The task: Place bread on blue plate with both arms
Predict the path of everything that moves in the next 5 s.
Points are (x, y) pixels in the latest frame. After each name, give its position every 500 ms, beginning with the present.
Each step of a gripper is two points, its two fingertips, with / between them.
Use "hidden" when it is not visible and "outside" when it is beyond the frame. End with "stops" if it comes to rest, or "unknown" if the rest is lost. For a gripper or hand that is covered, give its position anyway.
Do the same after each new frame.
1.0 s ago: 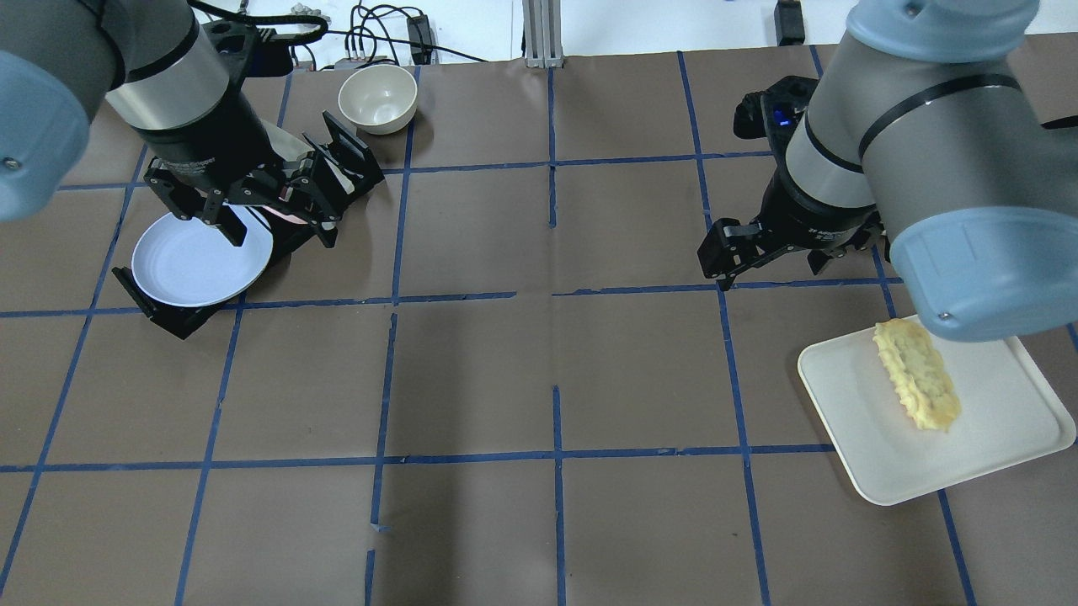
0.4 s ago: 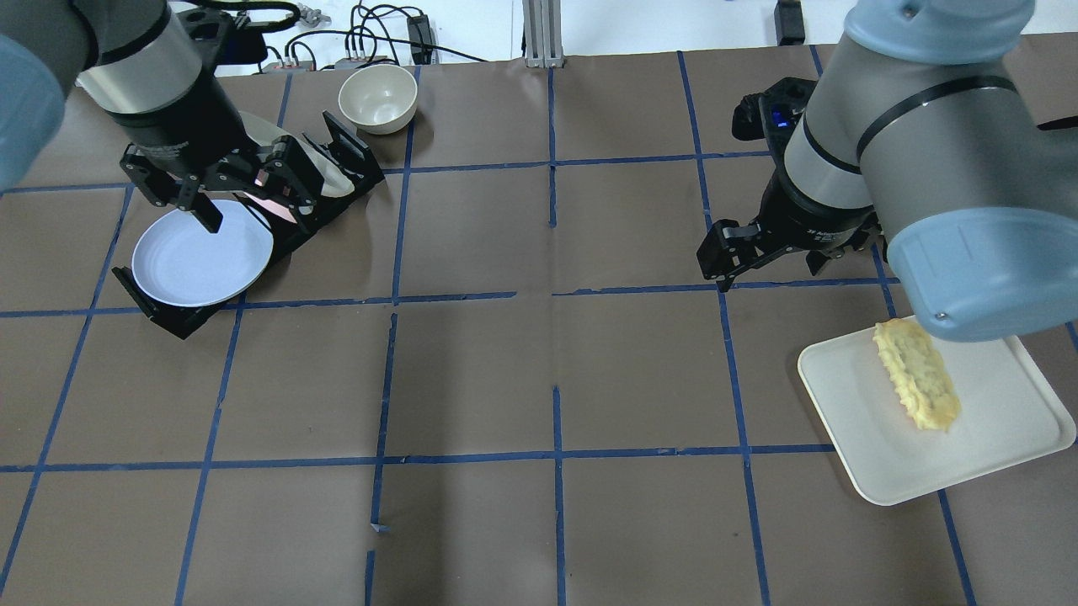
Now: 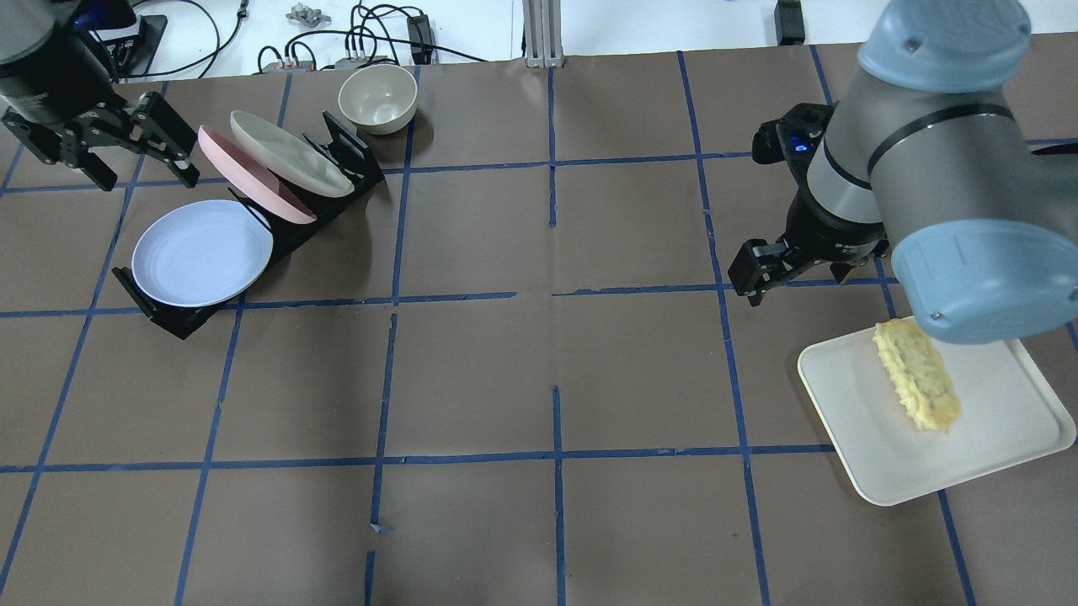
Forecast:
blue plate: (202, 253) (202, 253) (202, 253) (202, 253) (202, 253) (193, 253) (166, 255) (139, 264) (257, 286) (432, 272) (507, 276)
yellow bread: (916, 374) (916, 374) (916, 374) (916, 374) (916, 373) (913, 356) (869, 327) (809, 351) (788, 336) (786, 327) (759, 322)
robot's left gripper: (119, 187)/(195, 184) (63, 174)/(125, 171) (77, 213)/(125, 207) (119, 251)/(158, 241) (149, 259)/(170, 250) (146, 251)/(151, 250) (112, 248)/(116, 247) (79, 252)/(84, 251) (184, 277)/(190, 275) (375, 271)/(381, 270) (490, 272)/(495, 271)
robot's right gripper: (752, 297)/(831, 277) (832, 321)/(898, 292) (871, 336)/(930, 309) (873, 359)/(930, 339) (879, 364)/(928, 348) (893, 331)/(905, 328) (852, 293)/(863, 292) (795, 319)/(806, 318) (771, 297)/(783, 297) (767, 289)/(779, 288) (766, 288)/(777, 287)

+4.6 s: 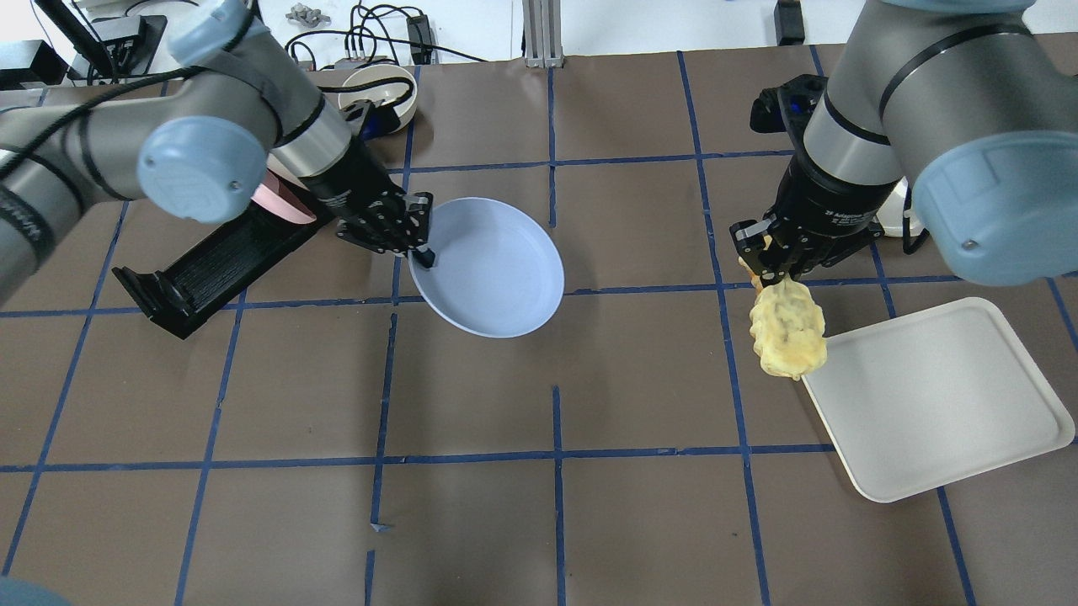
blue plate: (487, 266) (515, 280) (543, 293) (566, 305) stops
yellow bread: (787, 325) (748, 321) (709, 317) (662, 309) (591, 298) (570, 291) (564, 285) stops
robot's left gripper: (423, 264)/(429, 263) (499, 280)/(505, 279) (500, 288)/(512, 285) (422, 257)/(478, 247) (307, 241)/(377, 236) (262, 225)/(341, 222) (251, 221)/(332, 220) (249, 221)/(331, 220) (245, 214)/(327, 213) (240, 207)/(323, 205) (239, 206)/(322, 205)
robot's right gripper: (767, 287)/(778, 285) (765, 290)/(777, 289) (754, 292)/(765, 291) (648, 274)/(658, 271) (578, 270)/(585, 268) (555, 270)/(580, 263) (551, 255)/(610, 237) (640, 266)/(706, 247) (719, 261)/(797, 242) (724, 254)/(808, 234) (724, 260)/(807, 240)

